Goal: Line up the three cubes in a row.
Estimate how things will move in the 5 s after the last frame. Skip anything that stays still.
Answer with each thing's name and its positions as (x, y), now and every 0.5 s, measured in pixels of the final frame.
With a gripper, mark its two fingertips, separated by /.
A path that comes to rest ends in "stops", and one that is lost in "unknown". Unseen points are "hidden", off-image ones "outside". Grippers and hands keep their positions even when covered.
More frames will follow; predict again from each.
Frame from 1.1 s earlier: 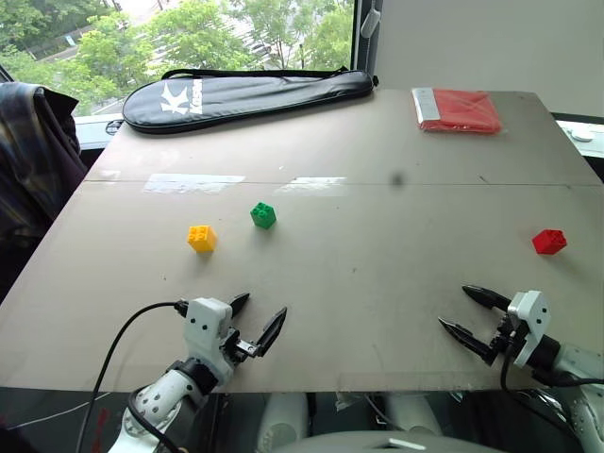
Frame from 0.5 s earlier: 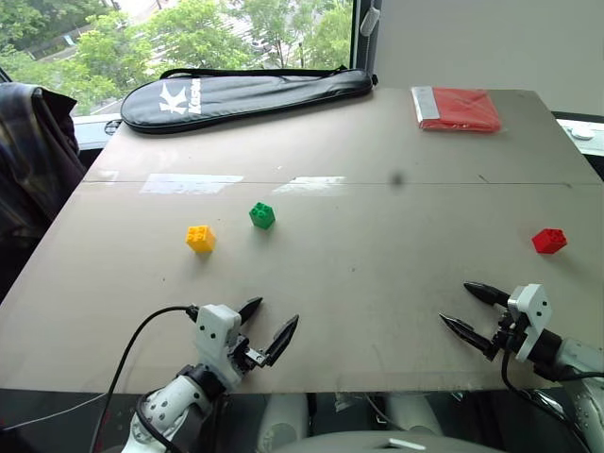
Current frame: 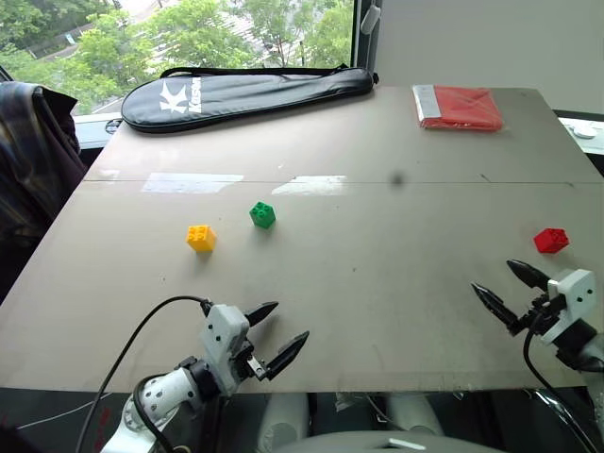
red cube: (549, 242) (549, 240) (547, 236) (530, 238) (461, 253) (424, 259) stops
left gripper: (278, 303)/(309, 331) (319, 257)/(341, 301) (342, 235)/(364, 282) (341, 238)/(364, 285) (332, 254)/(352, 300) (325, 260)/(342, 305) (320, 249)/(335, 294) (300, 246)/(323, 283) (239, 220)/(279, 232) (247, 218)/(280, 228) (255, 216)/(281, 224)
right gripper: (471, 283)/(507, 261) (521, 251)/(566, 245) (521, 235)/(562, 231) (512, 237)/(541, 234) (443, 250)/(471, 249) (407, 258)/(436, 254) (401, 258)/(435, 253) (398, 264)/(437, 250) (398, 277)/(429, 244) (398, 283)/(428, 248) (397, 290)/(427, 251)

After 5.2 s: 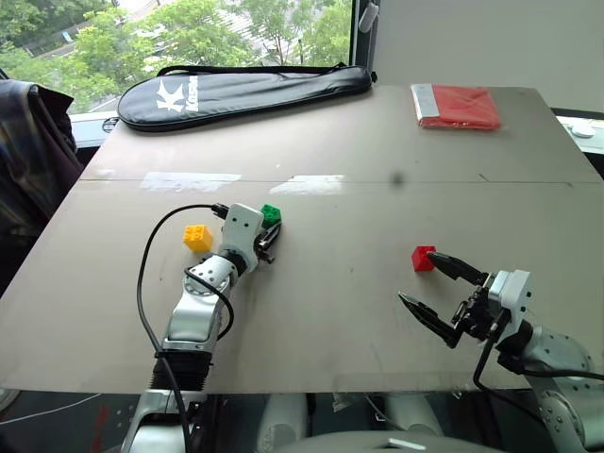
green cube: (269, 216) (318, 231) (350, 247) (383, 262) stops
yellow cube: (197, 238) (202, 236) (202, 236) (202, 236) (196, 239) (202, 236) (206, 233) (202, 233) (251, 233) (325, 249) (353, 260)
left gripper: (259, 215)/(281, 222) (311, 227)/(327, 239) (347, 238)/(358, 258) (383, 249)/(388, 277) (357, 210)/(375, 247) (241, 226)/(283, 240) (186, 248)/(233, 243) (189, 237)/(220, 235) (241, 234)/(262, 237) (321, 244)/(332, 259) (354, 246)/(357, 278)
right gripper: (397, 293)/(427, 253) (411, 300)/(440, 261) (423, 303)/(454, 267) (434, 307)/(467, 274) (425, 297)/(456, 260) (395, 297)/(416, 251) (395, 304)/(412, 257) (395, 303)/(414, 258) (399, 307)/(419, 264) (409, 314)/(433, 274) (416, 319)/(443, 280)

